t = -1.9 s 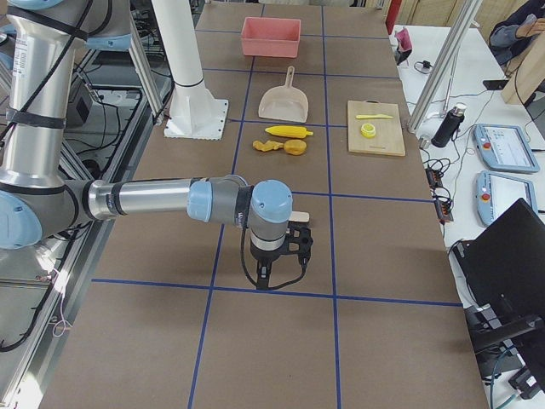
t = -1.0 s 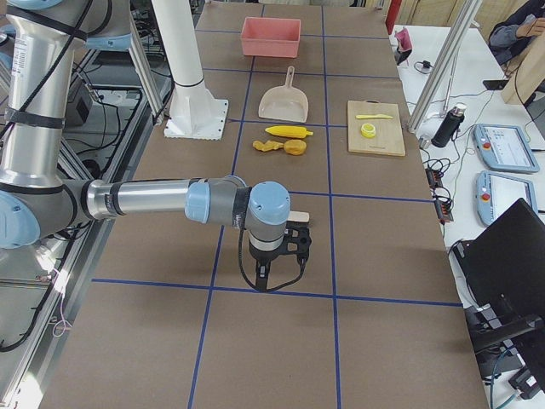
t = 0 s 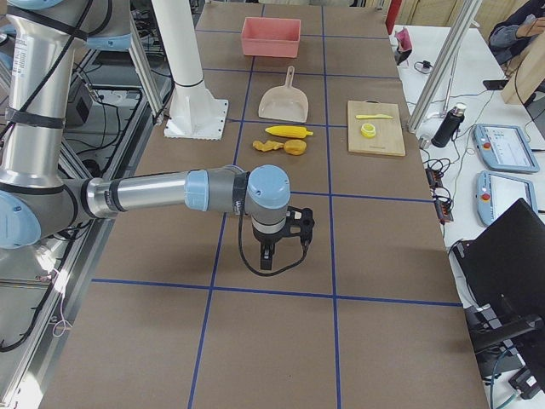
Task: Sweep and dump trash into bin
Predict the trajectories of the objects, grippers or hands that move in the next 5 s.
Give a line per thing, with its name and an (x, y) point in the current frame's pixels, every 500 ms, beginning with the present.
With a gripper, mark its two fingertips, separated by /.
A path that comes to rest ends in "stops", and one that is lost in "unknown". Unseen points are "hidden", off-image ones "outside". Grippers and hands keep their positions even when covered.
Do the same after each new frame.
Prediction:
beige hand brush with black bristles: (275, 216) (275, 216) (275, 216) (275, 216) (275, 216) (275, 216) (275, 217) (278, 215) (287, 208) (296, 201) (297, 185)
robot's left gripper: outside/(299, 2) outside/(299, 2) outside outside outside/(310, 1) (308, 17)/(299, 23) (294, 37)/(279, 42) (303, 54)/(286, 58) (294, 76)/(277, 77) (296, 79)/(278, 79) (297, 83)/(280, 83)
robot's right gripper: (270, 234)/(268, 264) (273, 219)/(269, 247) (270, 201)/(266, 226) (262, 192)/(257, 213) (252, 193)/(247, 213) (247, 201)/(242, 219) (244, 209)/(242, 216) (244, 207)/(243, 213) (253, 202)/(251, 208) (265, 192)/(263, 198) (268, 183)/(267, 190)

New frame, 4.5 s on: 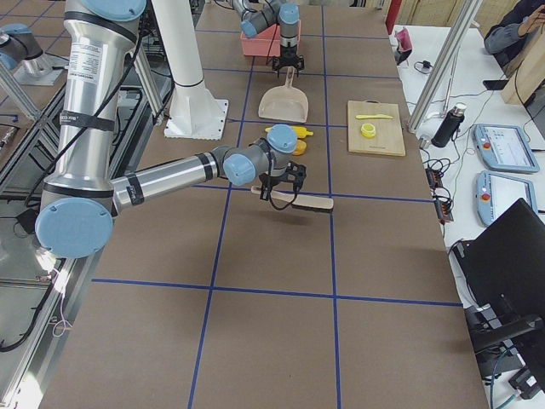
beige hand brush with black bristles: (296, 201) (297, 184) (298, 168) (299, 151) (293, 154) (287, 158) (281, 161) (276, 156) (270, 150) (272, 143) (274, 135)
orange-brown toy potato: (295, 147) (295, 147) (295, 147) (295, 147) (295, 147) (295, 147) (295, 147) (295, 147) (295, 147) (298, 139) (300, 131)
robot's left gripper: (296, 79)/(278, 80) (297, 83)/(280, 83) (296, 82)/(280, 82) (291, 83)/(281, 83) (286, 81)/(286, 81) (291, 79)/(291, 79) (291, 87)/(290, 87) (290, 88)/(289, 88) stops
robot's right gripper: (265, 191)/(263, 198) (269, 182)/(267, 189) (273, 154)/(273, 161) (266, 145)/(266, 152) (258, 142)/(257, 148) (252, 150)/(252, 156) (252, 153)/(252, 159) (247, 143)/(246, 150) (242, 141)/(241, 147) (244, 138)/(244, 144) (249, 126)/(248, 131)

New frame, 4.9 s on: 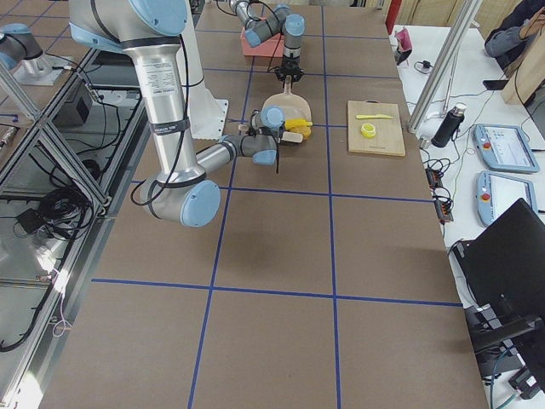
beige hand brush with black bristles: (274, 135) (274, 130) (273, 124) (273, 118) (278, 119) (283, 120) (289, 122) (281, 124) (255, 125) (232, 127) (223, 126)
yellow toy corn cob: (289, 124) (288, 119) (286, 114) (285, 110) stops
orange-brown toy potato: (300, 131) (300, 126) (301, 122) stops
robot's right gripper: (248, 127)/(247, 133) (252, 115)/(250, 120) (251, 108)/(250, 113) (249, 107)/(248, 113) (253, 111)/(252, 116) (258, 111)/(257, 116) (264, 112)/(262, 117) (258, 114)/(257, 120) (228, 111)/(226, 116) (205, 107)/(203, 113) (199, 108)/(196, 114)

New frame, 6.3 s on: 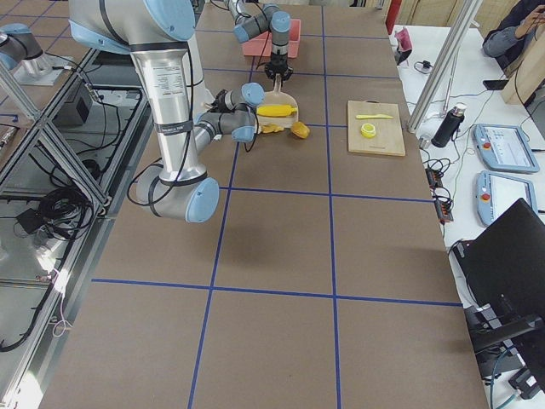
beige hand brush with black bristles: (232, 127) (237, 123) (243, 119) (248, 115) (252, 112) (257, 112) (263, 112) (269, 112) (278, 120) (287, 129) (283, 132)
beige dustpan: (275, 107) (274, 107) (272, 107) (271, 107) (271, 107) (273, 106) (275, 104) (277, 102) (282, 101) (288, 101) (292, 103)
yellow toy corn cob: (274, 111) (273, 110) (272, 109) (271, 108) (270, 108) (272, 106) (274, 104) (276, 102) (282, 102) (288, 101) (292, 103)
tan toy ginger root: (270, 129) (276, 124) (281, 120) (286, 118) (290, 121) (291, 122) (291, 124) (292, 125) (296, 119) (301, 111) (304, 112)
robot's right gripper: (210, 106)/(208, 112) (215, 104)/(214, 110) (221, 98)/(219, 104) (225, 98)/(224, 104) (229, 97)/(227, 102) (230, 97)/(228, 102) (229, 95)/(227, 100) (241, 96)/(239, 102) (257, 114)/(257, 120) (259, 126)/(260, 132) (255, 129)/(256, 135)

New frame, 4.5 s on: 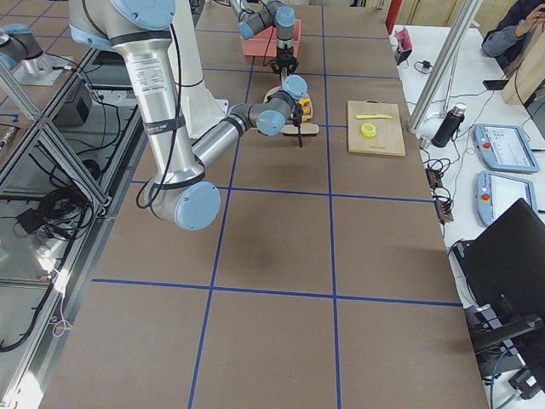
beige hand brush with black bristles: (288, 130) (282, 132) (282, 128) (283, 124) (284, 120) (281, 116) (278, 113) (280, 115) (287, 118) (294, 121) (301, 128)
beige dustpan: (288, 101) (292, 103) (294, 103) (295, 104) (296, 104) (297, 104) (297, 104) (299, 105) (302, 103) (305, 101) (308, 97)
yellow toy corn cob: (288, 101) (292, 103) (294, 103) (295, 104) (296, 104) (296, 99) (295, 93) (297, 94) (300, 94) (303, 93) (306, 90)
orange-brown toy potato: (306, 130) (306, 129) (306, 124) (307, 119) (308, 114) (307, 107) (307, 99) (307, 103) (310, 103) (313, 103) (316, 99)
robot's left gripper: (283, 82)/(283, 82) (286, 83)/(286, 83) (288, 86)/(288, 86) (288, 86)/(288, 86) (288, 85)/(288, 85) (289, 84)/(289, 84) (289, 84)/(289, 84) (290, 85)/(290, 85) stops
robot's right gripper: (259, 126)/(260, 132) (255, 129)/(255, 135) (255, 130)/(255, 135) (260, 126)/(261, 131) (259, 119)/(259, 125) (253, 116)/(254, 121) (253, 113)/(254, 118) (255, 116)/(256, 121) (262, 116)/(262, 122) (266, 112)/(267, 118) (272, 123)/(271, 128)

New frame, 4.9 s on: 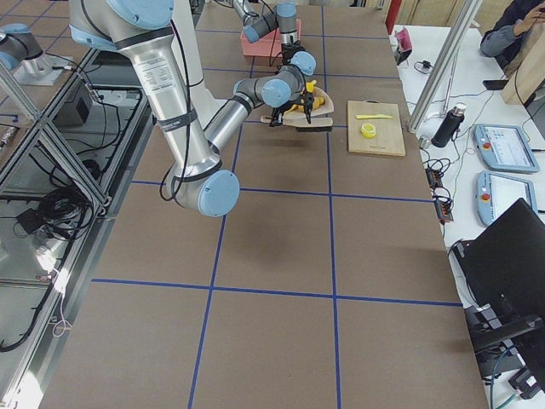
beige hand brush with black bristles: (301, 124) (303, 154) (306, 184) (309, 214) (306, 231) (303, 248) (307, 245) (310, 243) (306, 244) stops
beige dustpan: (307, 100) (314, 81) (320, 62) (326, 44) (320, 26) (313, 9) (306, 5) (299, 1) (291, 1) (285, 2) (283, 1)
yellow toy corn cob: (306, 93) (310, 75) (314, 57) (318, 39) (311, 21) (305, 4) hidden hidden hidden hidden hidden
orange-brown toy potato: (315, 102) (320, 82) (326, 63) (331, 43) (324, 24) (317, 7) hidden hidden hidden hidden hidden
tan toy ginger root: (300, 107) (308, 88) (316, 68) (324, 48) hidden hidden hidden hidden hidden hidden hidden
robot's left gripper: (293, 87)/(292, 87) (294, 85)/(294, 85) (302, 67)/(302, 67) (303, 42)/(303, 42) (294, 22)/(294, 22) (285, 10)/(285, 10) (277, 1)/(277, 1) outside outside outside outside
robot's right gripper: (271, 121)/(271, 126) (275, 149)/(274, 154) (275, 181)/(275, 188) (275, 210)/(276, 216) (266, 243)/(266, 249) (269, 243)/(269, 250) (276, 239)/(276, 246) (277, 238)/(277, 245) (276, 237)/(276, 244) (275, 235)/(275, 246) (280, 227)/(281, 249)

